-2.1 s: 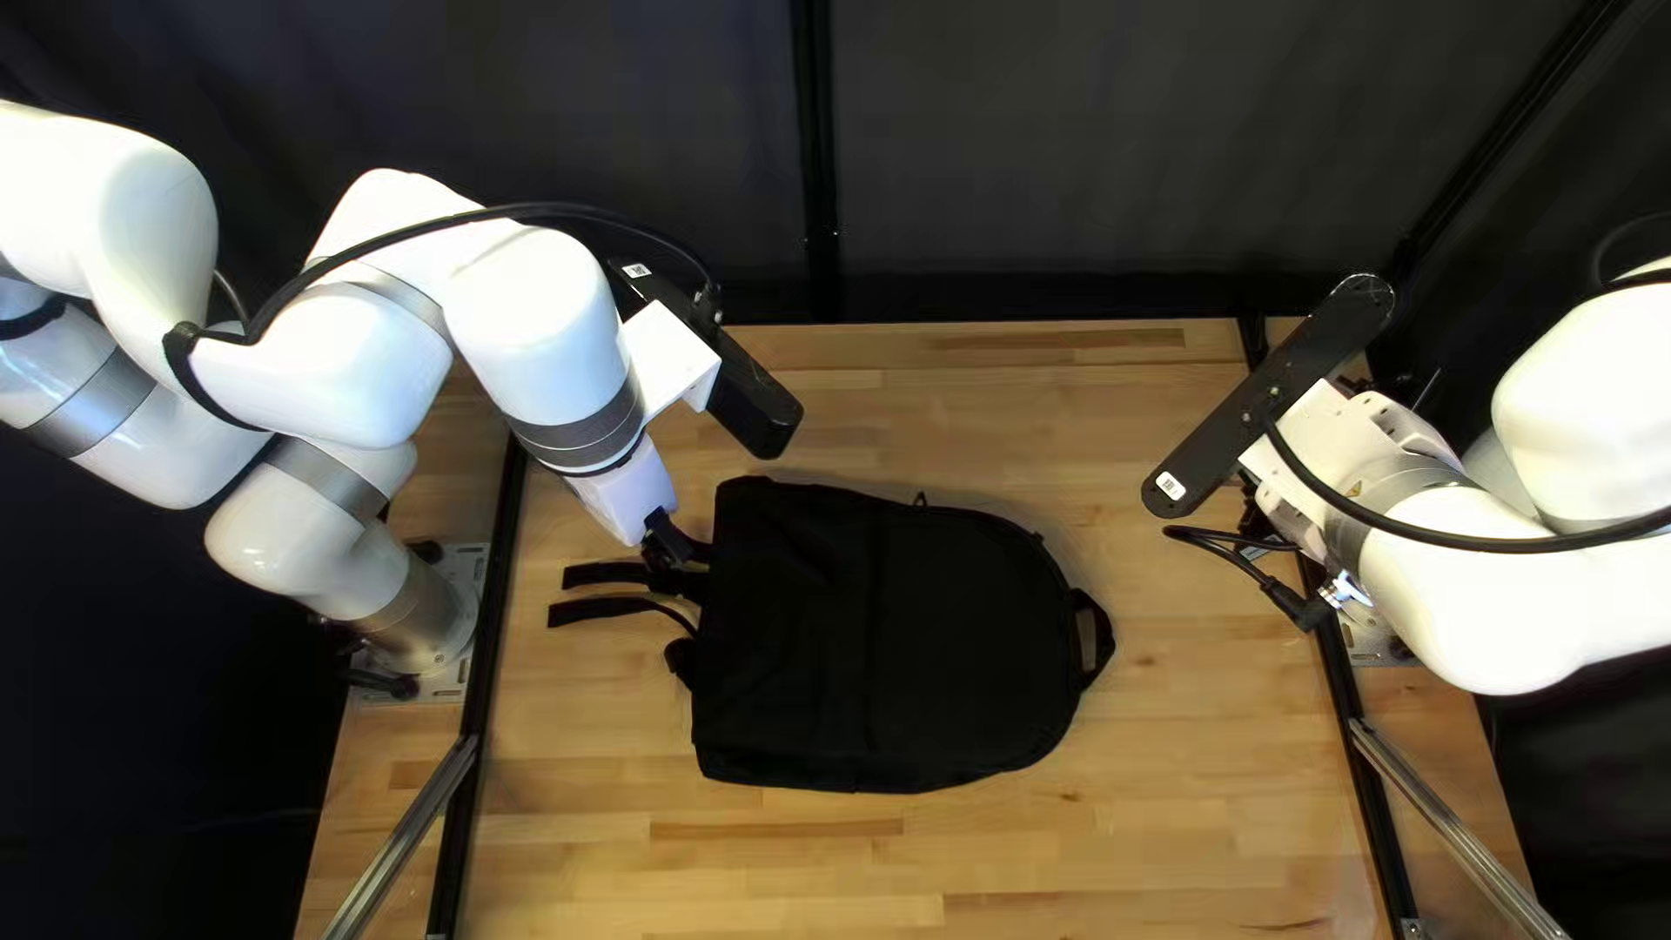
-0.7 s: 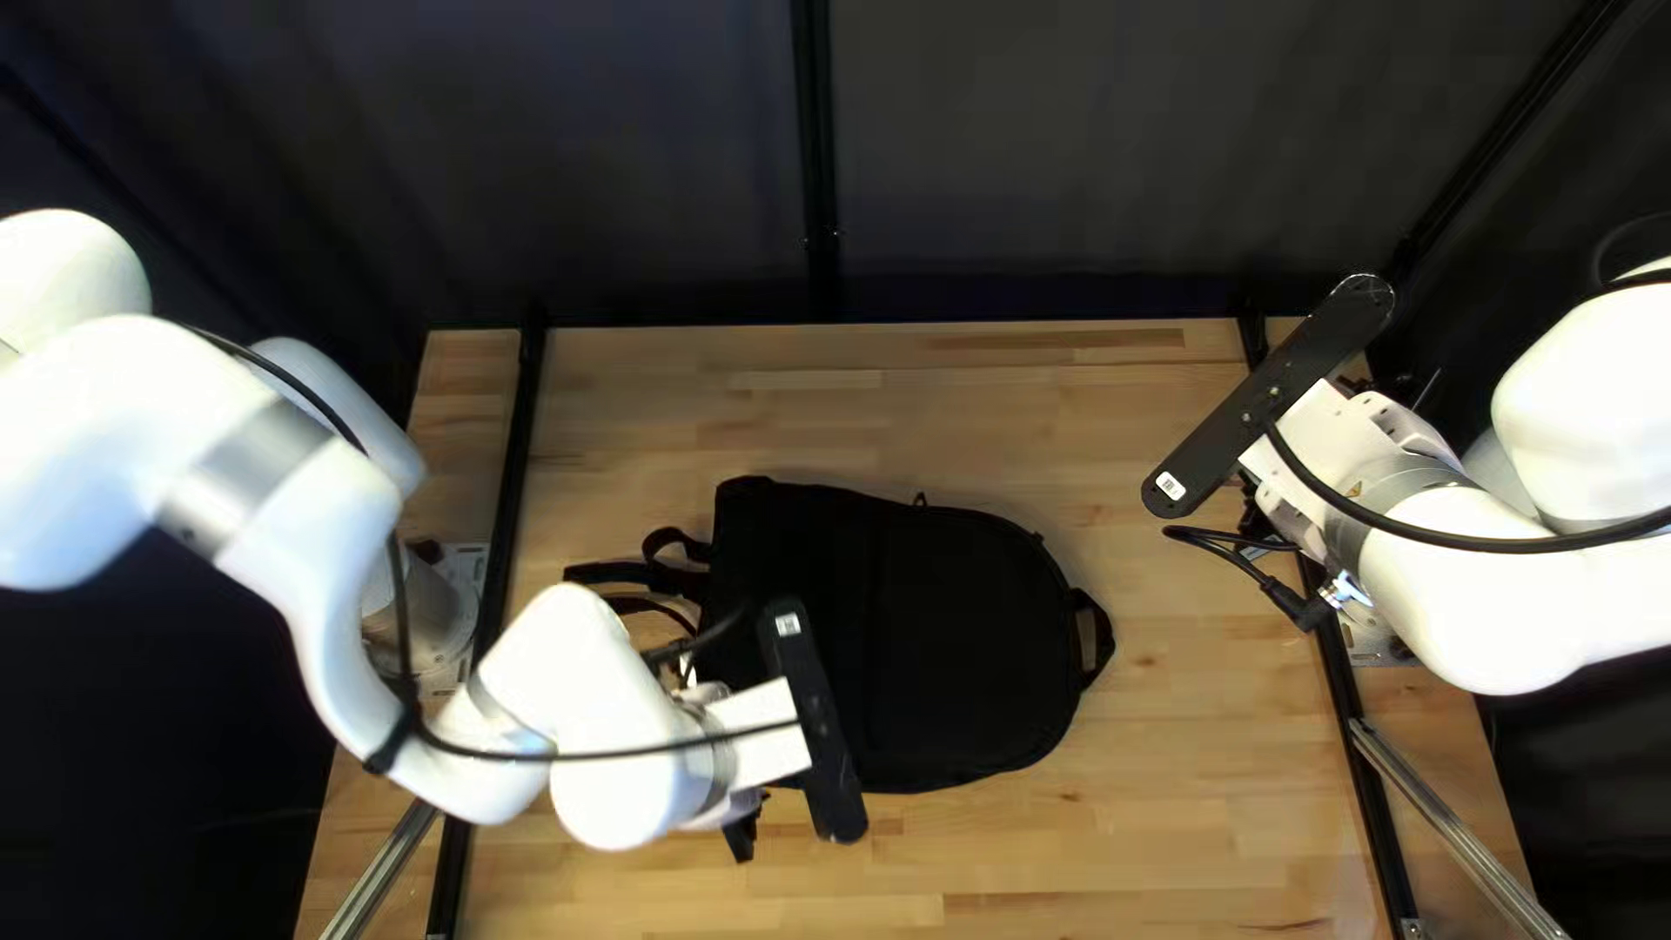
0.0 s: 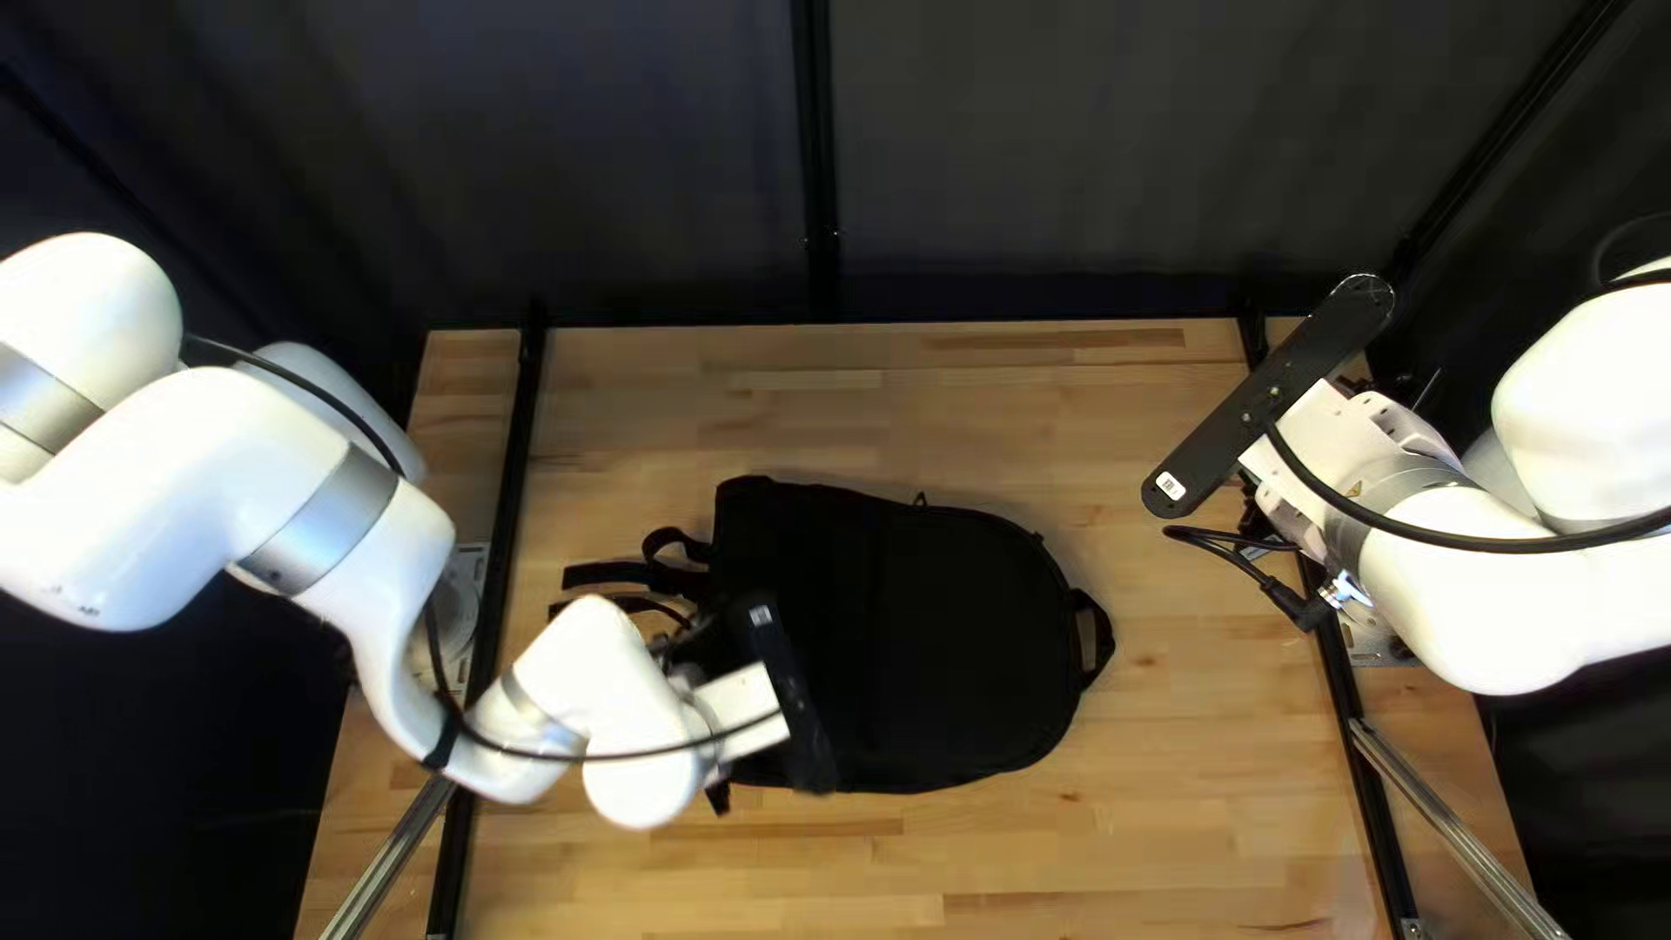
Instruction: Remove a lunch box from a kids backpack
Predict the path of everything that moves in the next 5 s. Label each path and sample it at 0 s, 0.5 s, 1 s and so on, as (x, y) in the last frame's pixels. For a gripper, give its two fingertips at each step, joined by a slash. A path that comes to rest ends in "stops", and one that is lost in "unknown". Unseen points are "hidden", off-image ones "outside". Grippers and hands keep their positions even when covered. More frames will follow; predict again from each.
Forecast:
black backpack: (882, 637) (880, 603) (881, 556) stops
robot's left gripper: (686, 673)/(717, 760) (652, 576)/(688, 656) (648, 459)/(685, 533) (651, 434)/(692, 510) (662, 542)/(697, 637) (567, 455)/(598, 570) stops
robot's right gripper: (1260, 484)/(1352, 394) (1260, 484)/(1352, 394) (1260, 484)/(1352, 394) (1260, 484)/(1352, 394) (1260, 484)/(1352, 394) (1260, 484)/(1352, 394) (1223, 521)/(1302, 437) (1146, 625)/(1196, 544) (1134, 651)/(1169, 568) (1104, 655)/(1127, 572) (1076, 630)/(1086, 550)

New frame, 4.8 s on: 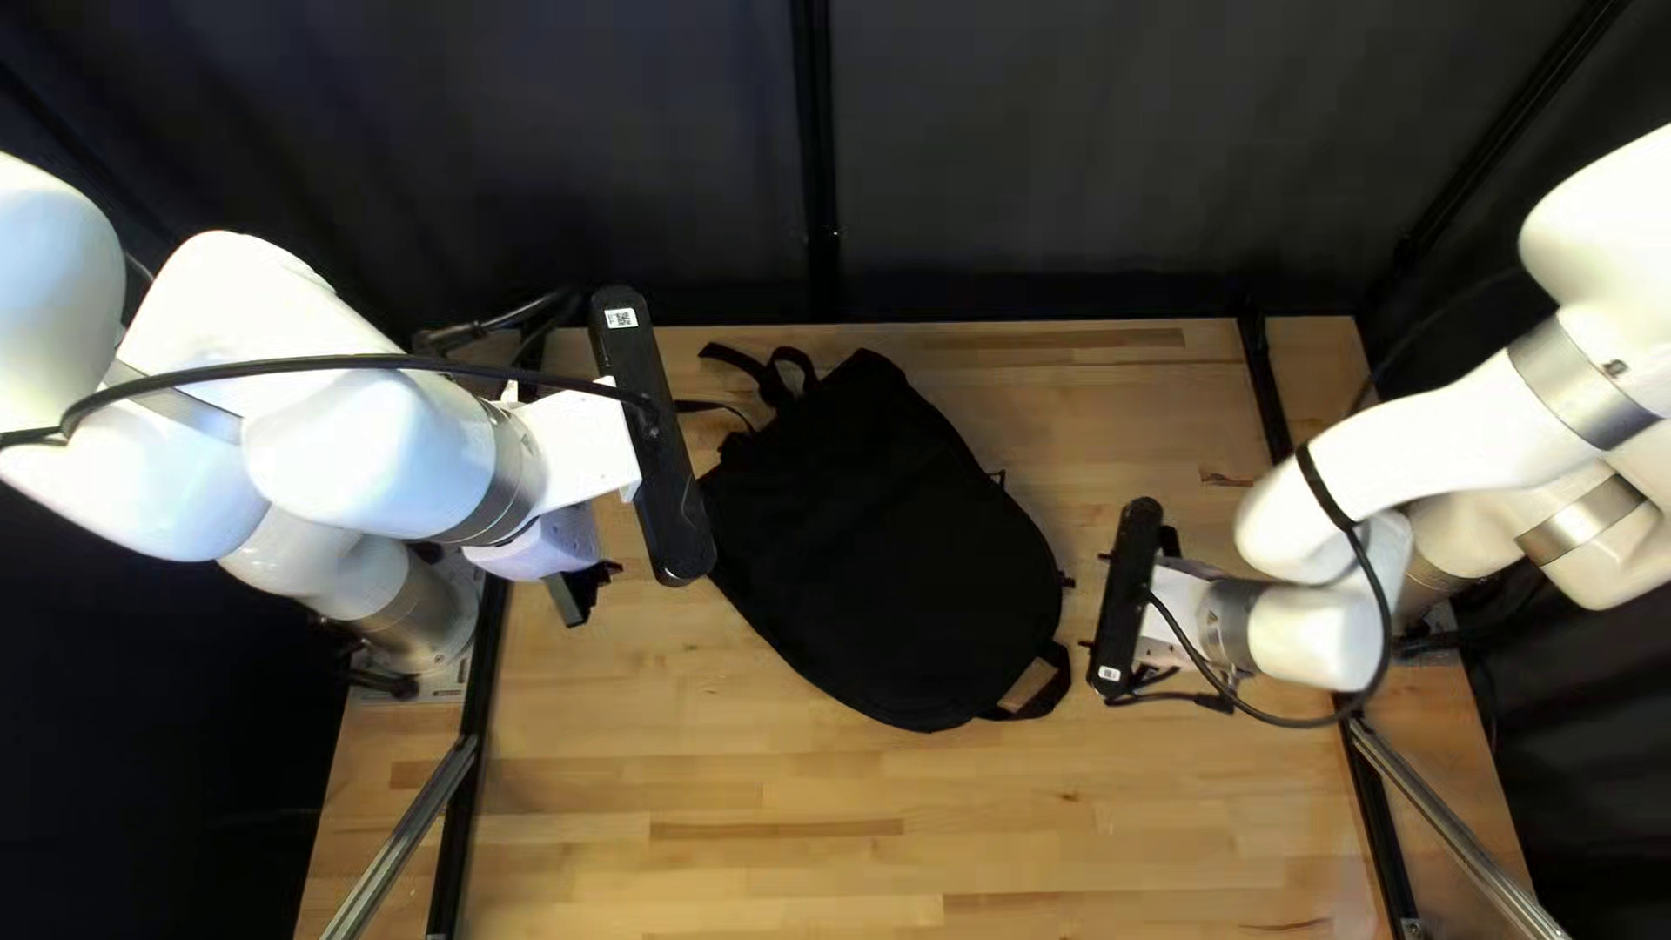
black backpack: (880, 543) (880, 543) (880, 543) (880, 543) (881, 540) (883, 534) (884, 528) (887, 519) (890, 508) stops
robot's right gripper: (1088, 643)/(1104, 560) (1077, 623)/(1081, 543) (1093, 634)/(1098, 554) (1079, 641)/(1079, 561) (1056, 585)/(1056, 585) (1059, 594)/(1059, 590) (1079, 544)/(1079, 542) (1109, 473)/(1109, 470) (1072, 420)/(1072, 417) (1080, 419)/(1080, 419) (1084, 463)/(1084, 463)

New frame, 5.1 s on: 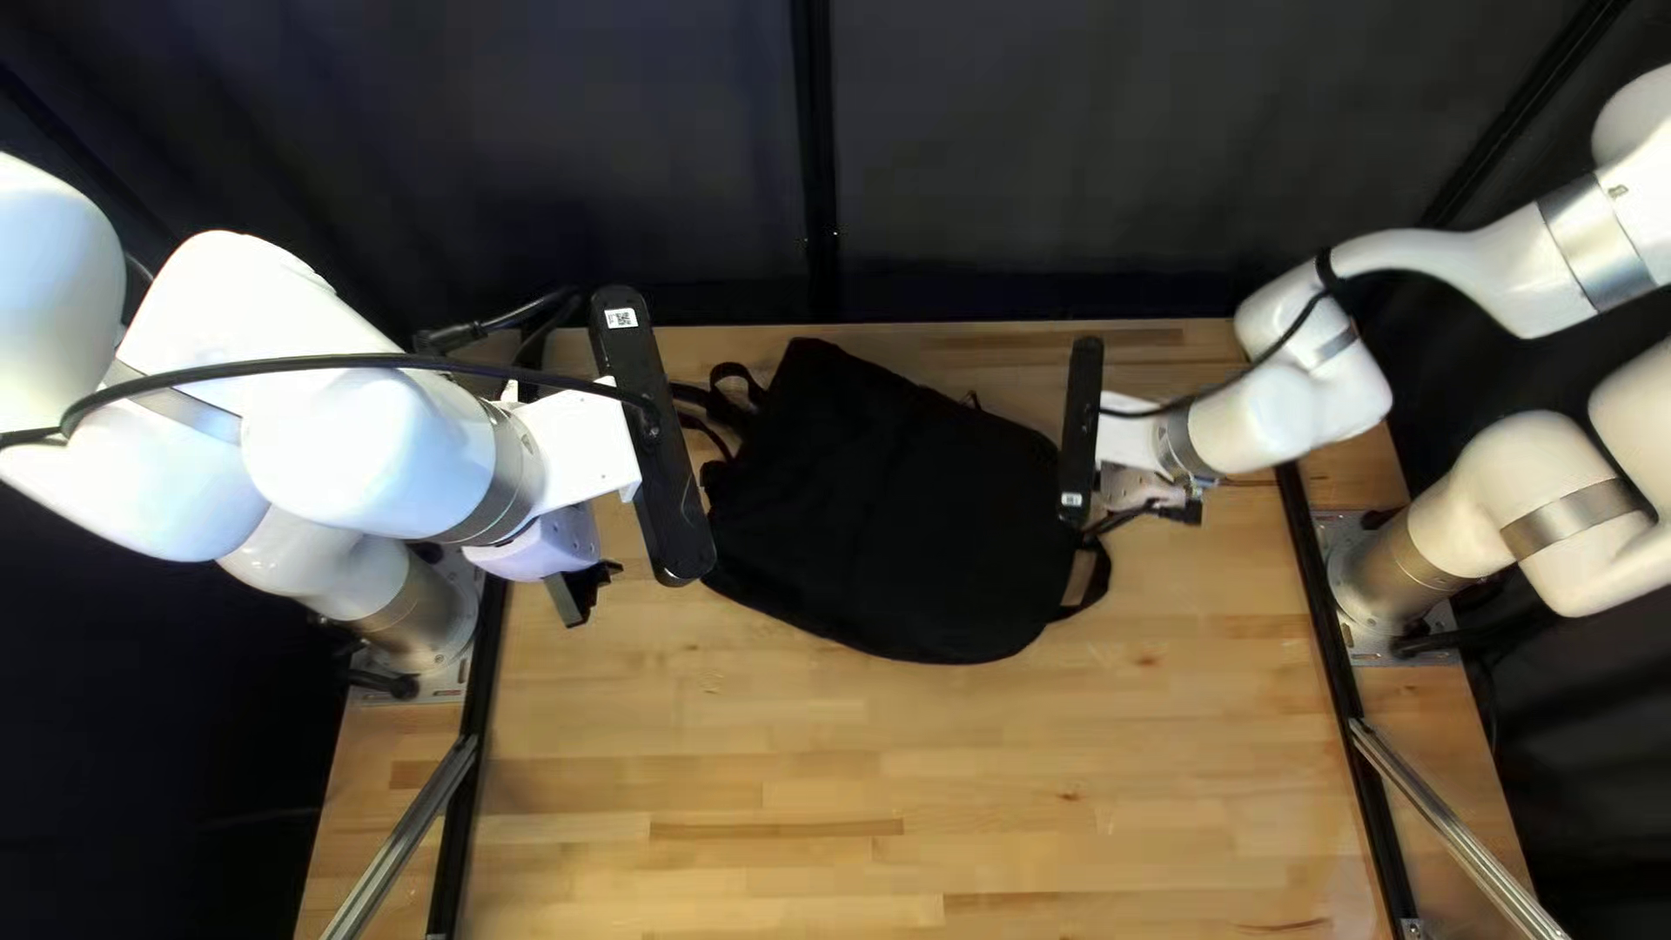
black backpack: (890, 507) (885, 517) (885, 517) (885, 517) (885, 517) (887, 519) (888, 539) (898, 566) (906, 589) (906, 585) (906, 566)
robot's left gripper: (566, 455)/(597, 570) (600, 426)/(623, 533) (736, 430)/(758, 524) (748, 470)/(758, 556) (679, 484)/(693, 564) (685, 536)/(687, 543) (697, 572)/(697, 572) (703, 594)/(703, 594) (706, 593)/(706, 593) (689, 545)/(711, 628) (744, 412)/(763, 499)
robot's right gripper: (1084, 472)/(1084, 472) (1094, 497)/(1094, 497) (1085, 497)/(1085, 497) (1086, 503)/(1086, 503) (1084, 507)/(1084, 507) (1090, 509)/(1090, 509) (1093, 510)/(1093, 510) (1100, 542)/(1100, 542) (1113, 600)/(1113, 600) (1108, 529)/(1108, 529) (1088, 455)/(1088, 455)

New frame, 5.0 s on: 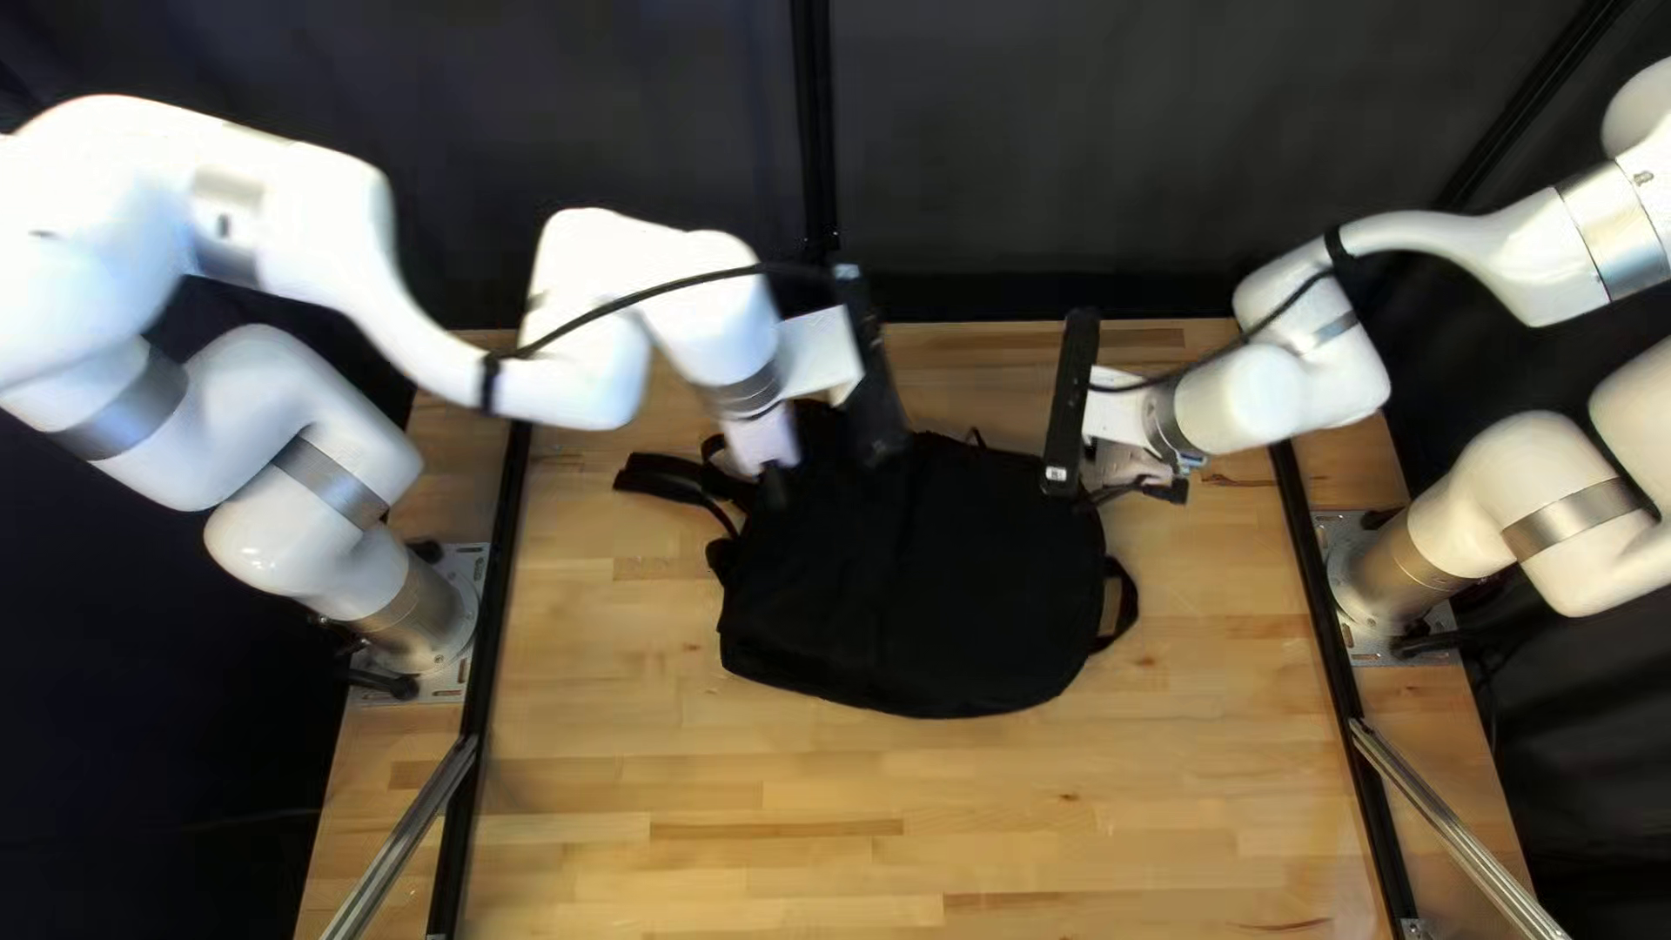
robot's left gripper: (759, 402)/(778, 489) (831, 383)/(857, 457) (836, 399)/(875, 462) (843, 375)/(887, 427) (871, 383)/(917, 423) (909, 444)/(909, 444) (906, 430)/(906, 430) stops
robot's right gripper: (1086, 447)/(1086, 447) (1088, 453)/(1088, 453) (1089, 466)/(1089, 466) (1095, 485)/(1095, 485) (1086, 475)/(1086, 475) (1083, 475)/(1083, 475) (1085, 477)/(1085, 477) (1095, 524)/(1095, 524) (1100, 554)/(1100, 554) (1091, 584)/(1091, 584) (1086, 603)/(1086, 603)

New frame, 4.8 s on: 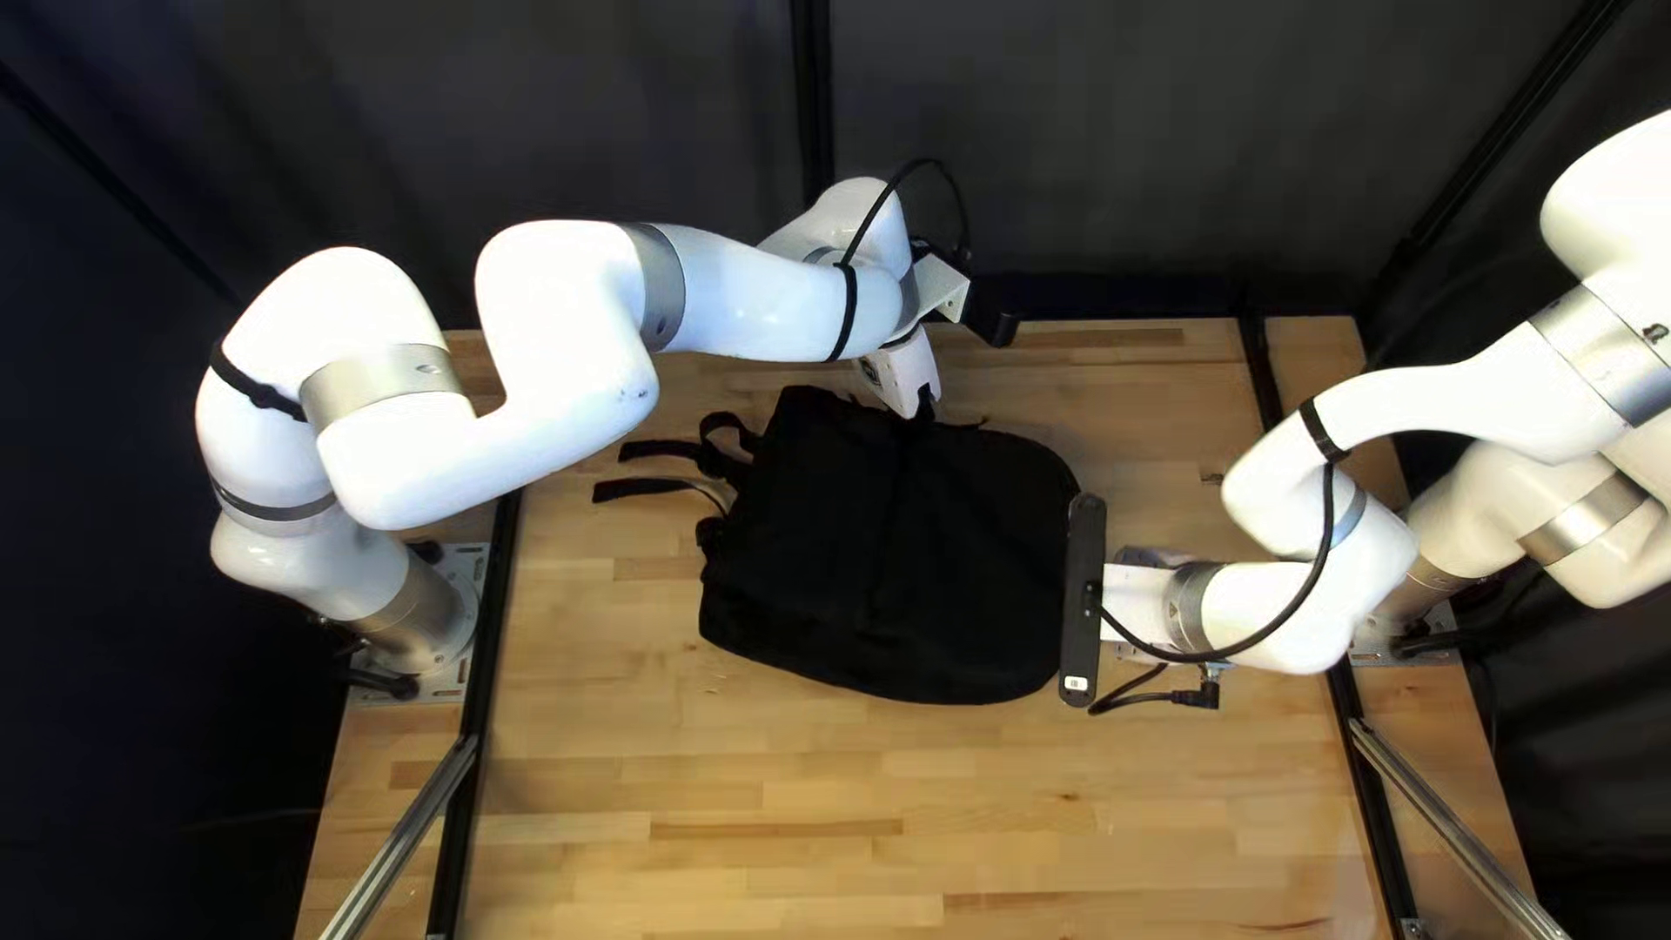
black backpack: (890, 548) (890, 552) (888, 554) (885, 556) (877, 556) (871, 561) (864, 566) stops
robot's left gripper: (907, 426)/(907, 426) (905, 429)/(905, 429) (904, 430)/(904, 430) (903, 428)/(903, 428) (902, 430)/(902, 430) (901, 432)/(901, 432) (876, 411)/(922, 452) (866, 420)/(911, 467) (851, 456)/(894, 516) (848, 576)/(881, 657) (887, 688)/(907, 786)
robot's right gripper: (1091, 595)/(1091, 595) (1084, 615)/(1084, 615) (1063, 632)/(1063, 632) (1043, 648)/(1043, 648) (1030, 667)/(1030, 667) (1011, 678)/(1011, 678) (1004, 734)/(1000, 639) (1042, 720)/(1041, 624) (1074, 630)/(1081, 539) (1062, 570)/(1072, 483) (1067, 544)/(1078, 459)

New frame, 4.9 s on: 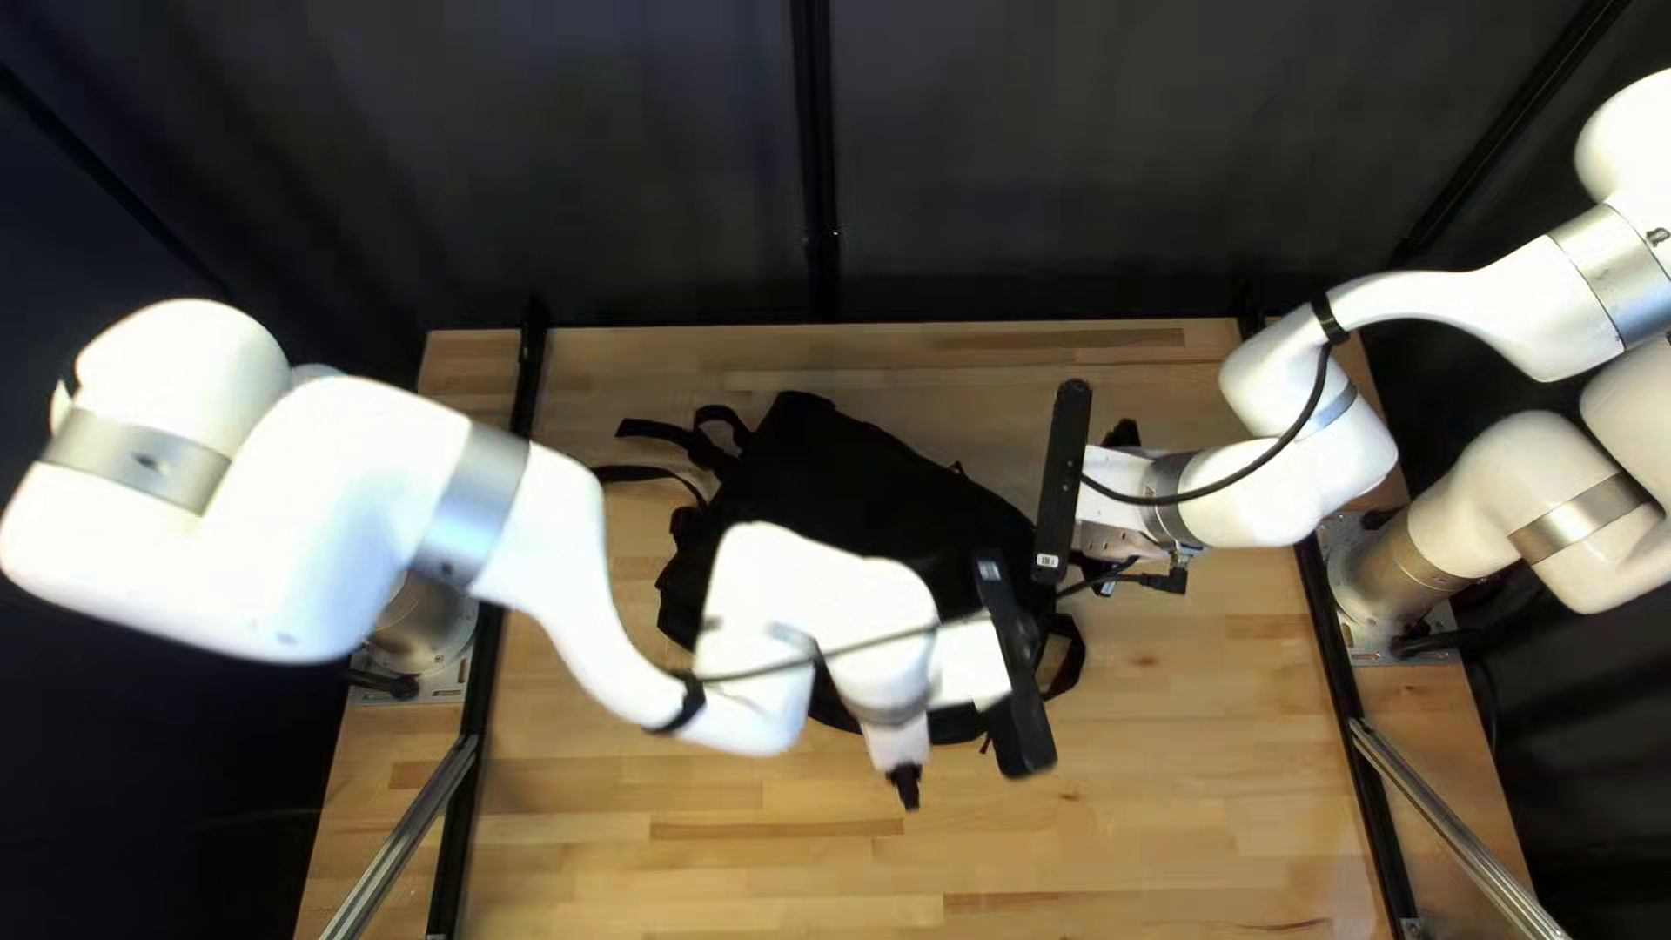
robot's left gripper: (882, 676)/(903, 773) (921, 709)/(945, 808) (928, 737)/(969, 828) (969, 762)/(1026, 843) (957, 748)/(1018, 818) (989, 761)/(989, 761) (979, 740)/(979, 740) (955, 740)/(955, 740) (944, 751)/(944, 751) (930, 751)/(930, 751) (928, 752)/(928, 752)
robot's right gripper: (1066, 548)/(1078, 463) (1068, 532)/(1082, 449) (1072, 529)/(1087, 446) (1078, 527)/(1094, 444) (1080, 525)/(1095, 443) (1084, 525)/(1099, 443) (1086, 527)/(1101, 444) (1091, 530)/(1106, 448) (1092, 550)/(1099, 466) (1094, 574)/(1088, 490) (1097, 591)/(1084, 507)

